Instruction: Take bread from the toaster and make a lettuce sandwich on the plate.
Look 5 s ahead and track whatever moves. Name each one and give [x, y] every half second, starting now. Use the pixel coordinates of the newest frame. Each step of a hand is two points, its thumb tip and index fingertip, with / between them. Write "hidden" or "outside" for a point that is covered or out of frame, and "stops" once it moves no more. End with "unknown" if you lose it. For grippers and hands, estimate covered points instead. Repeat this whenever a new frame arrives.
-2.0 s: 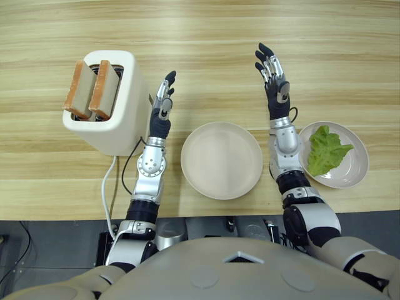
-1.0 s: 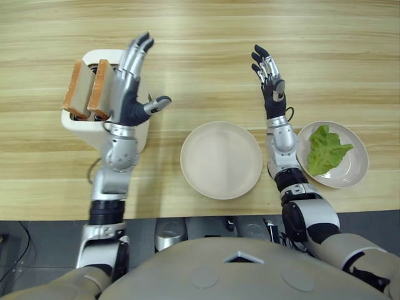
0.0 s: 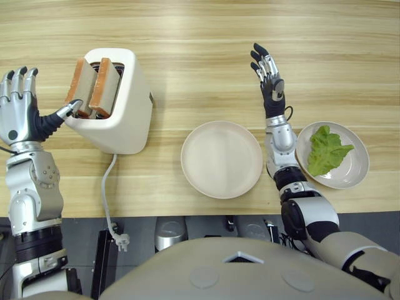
slice of white bread: [82, 92] [81, 88] [81, 77] [55, 22] [142, 96] [230, 170] [231, 164] [231, 158] [226, 163] stops
left robot hand: [81, 101]/[36, 69] [83, 99]/[66, 85] [81, 86]/[66, 71] [46, 22]/[22, 0] [134, 89]/[121, 72] [222, 157]/[221, 145] [223, 152]/[221, 140] [223, 147]/[222, 135] [218, 152]/[217, 140] [218, 143]/[218, 128] [214, 135]/[215, 118]
right robot hand: [281, 80]/[254, 44] [279, 81]/[253, 44] [274, 86]/[251, 46] [274, 86]/[251, 46] [333, 69]/[320, 26] [392, 53]/[389, 7] [381, 59]/[377, 17] [369, 65]/[365, 26] [364, 67]/[360, 30] [362, 70]/[358, 34] [357, 86]/[359, 53]

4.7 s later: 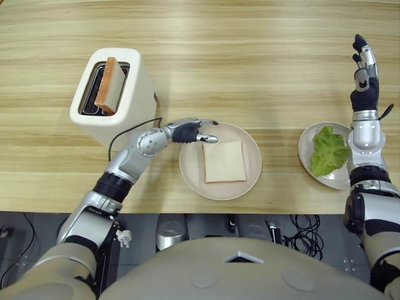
green lettuce leaf: [329, 151] [329, 151] [329, 151] [329, 151] [330, 150] [330, 149] [331, 148] [327, 145] [291, 139] [256, 133] [228, 147]
left robot hand: [217, 139]/[218, 123] [212, 132]/[213, 114] [206, 125]/[208, 105] [201, 118]/[202, 96] [201, 118]/[203, 96] [202, 117]/[203, 96] [202, 117]/[203, 96] [201, 117]/[202, 97] [197, 113]/[198, 93] [193, 110]/[194, 89] [190, 108]/[191, 89]
right robot hand: [361, 71]/[357, 35] [355, 97]/[360, 65] [349, 124]/[362, 94] [342, 150]/[365, 124] [339, 152]/[358, 128] [336, 153]/[352, 132] [335, 154]/[346, 137] [336, 149]/[337, 140] [302, 141]/[301, 133] [268, 133]/[265, 126] [242, 144]/[236, 137]

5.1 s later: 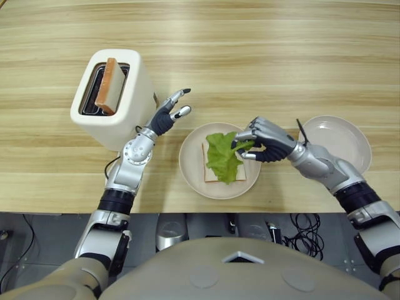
green lettuce leaf: [225, 156] [224, 164] stops
left robot hand: [190, 109]/[191, 90] [194, 113]/[194, 94] [196, 115]/[195, 98] [197, 117]/[196, 100] [198, 118]/[197, 100] [199, 118]/[198, 97] [200, 118]/[199, 94] [168, 109]/[149, 67] [128, 102]/[96, 66] [115, 100]/[89, 80] [111, 92]/[94, 81]
right robot hand: [239, 151]/[233, 146] [235, 157]/[229, 151] [234, 152]/[229, 147] [234, 156]/[224, 137] [235, 156]/[223, 125] [239, 146]/[227, 110] [242, 136]/[231, 95] [253, 124]/[247, 78] [266, 114]/[266, 67] [275, 108]/[278, 60] [272, 110]/[275, 64]

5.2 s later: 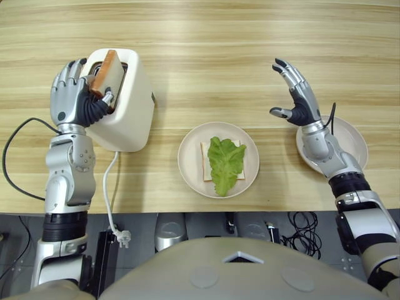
slice of white bread: [108, 82] [80, 32] [198, 91] [221, 131] [230, 151] [230, 155] [229, 159] [231, 161] [232, 154] stops
small glossy plate: [334, 148] [334, 148] [338, 151] [338, 151] [338, 151] [338, 151] [338, 151] [338, 154] [339, 154] stops
left robot hand: [109, 88]/[94, 77] [73, 26]/[49, 9] [183, 81]/[175, 69] [209, 117]/[202, 108] [220, 135]/[215, 126] [222, 138]/[216, 130] [222, 133]/[216, 122] [225, 97]/[219, 75] [229, 93]/[224, 73] [206, 151]/[209, 141] [182, 190]/[187, 184]
right robot hand: [270, 111]/[273, 66] [268, 111]/[271, 67] [325, 109]/[299, 30] [286, 155]/[251, 99] [264, 185]/[224, 140] [257, 196]/[221, 159] [251, 193]/[220, 163] [250, 191]/[223, 164] [241, 174]/[226, 154] [265, 169]/[258, 162] [277, 185]/[272, 183]

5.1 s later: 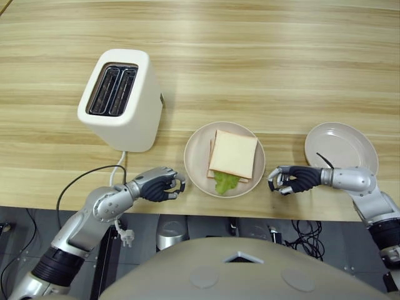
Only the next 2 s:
slice of white bread: [228, 161] [231, 153] [233, 123] [235, 110] [236, 100]
slice of white bread: [233, 155] [235, 147] [236, 116] [238, 102] [240, 91]
green lettuce leaf: [229, 164] [231, 155] [233, 123] [235, 110] [236, 99]
large beige plate: [225, 160] [227, 151] [230, 120] [232, 106] [234, 95]
left robot hand: [177, 195]/[182, 189] [201, 198]/[206, 193] [208, 158]/[212, 154] [219, 139]/[221, 127] [227, 124]/[228, 105]
right robot hand: [277, 191]/[272, 189] [260, 197]/[256, 196] [249, 167]/[244, 166] [241, 155]/[234, 148] [235, 145]/[226, 134]

